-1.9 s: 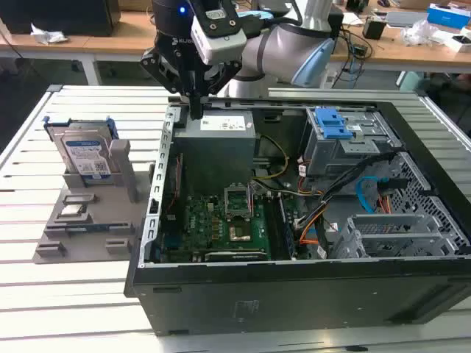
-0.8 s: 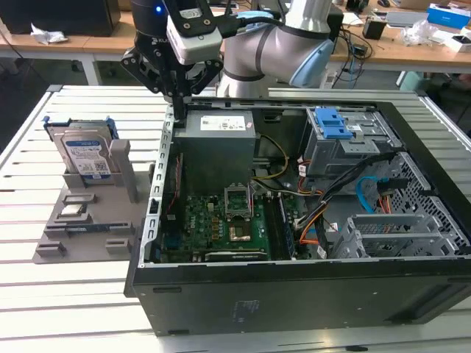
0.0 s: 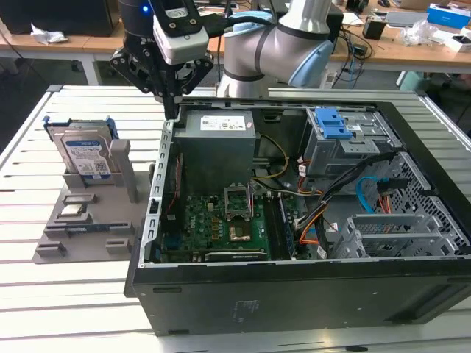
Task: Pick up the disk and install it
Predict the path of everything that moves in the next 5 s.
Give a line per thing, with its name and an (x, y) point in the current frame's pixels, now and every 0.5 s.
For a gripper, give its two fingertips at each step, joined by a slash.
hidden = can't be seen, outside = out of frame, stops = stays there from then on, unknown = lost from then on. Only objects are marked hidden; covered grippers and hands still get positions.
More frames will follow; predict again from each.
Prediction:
gripper: (174, 115)/(174, 115) (163, 115)/(162, 115) (156, 115)/(156, 115) (152, 115)/(151, 115) (145, 116)/(145, 116) (137, 116)/(137, 116) (131, 116)/(130, 116) (124, 116)/(124, 116) (118, 116)/(118, 116) (112, 116)/(112, 116) (107, 116)/(106, 116)

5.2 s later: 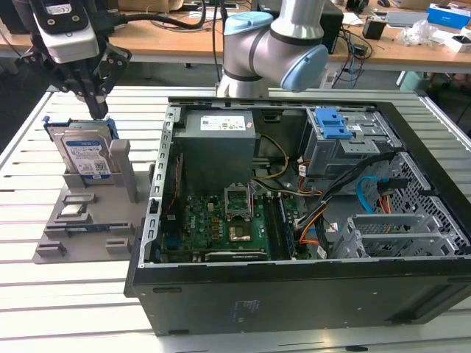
gripper: (104, 116)/(104, 116) (97, 116)/(96, 116) (91, 116)/(91, 116) (85, 116)/(85, 116) (80, 116)/(79, 116) (73, 116)/(72, 116) (66, 116)/(66, 116) (62, 116)/(61, 116) (58, 116)/(57, 116) (52, 114)/(52, 114) (50, 111)/(50, 111)

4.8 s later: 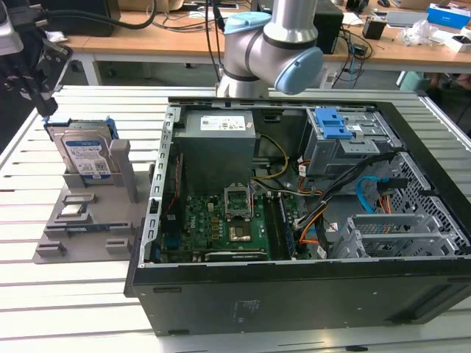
gripper: (51, 112)/(51, 112) (47, 109)/(47, 109) (45, 108)/(44, 108) (42, 108)/(42, 108) (43, 105)/(43, 105) (40, 105)/(40, 105) stops

